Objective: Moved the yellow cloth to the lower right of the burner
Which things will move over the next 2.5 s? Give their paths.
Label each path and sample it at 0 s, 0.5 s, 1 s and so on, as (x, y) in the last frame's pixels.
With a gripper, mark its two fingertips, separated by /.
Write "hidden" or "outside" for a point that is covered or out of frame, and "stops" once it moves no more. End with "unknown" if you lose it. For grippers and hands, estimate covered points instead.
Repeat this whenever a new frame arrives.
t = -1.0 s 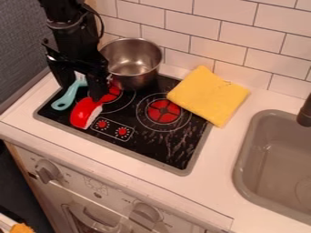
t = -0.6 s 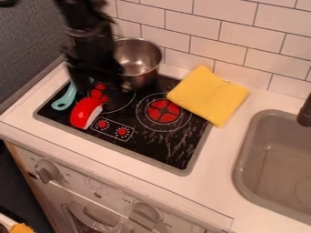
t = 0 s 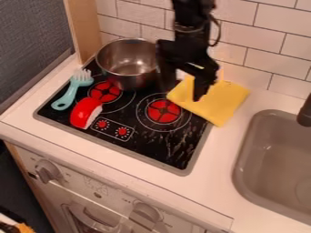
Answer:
yellow cloth: (209, 96) (206, 99) (186, 115) (167, 130) (150, 153) (150, 154)
black robot gripper: (168, 90)/(196, 101) (185, 84)/(212, 98) (164, 103)/(191, 118) (144, 121)/(170, 138) (123, 143)/(152, 163) (129, 119)/(159, 131)

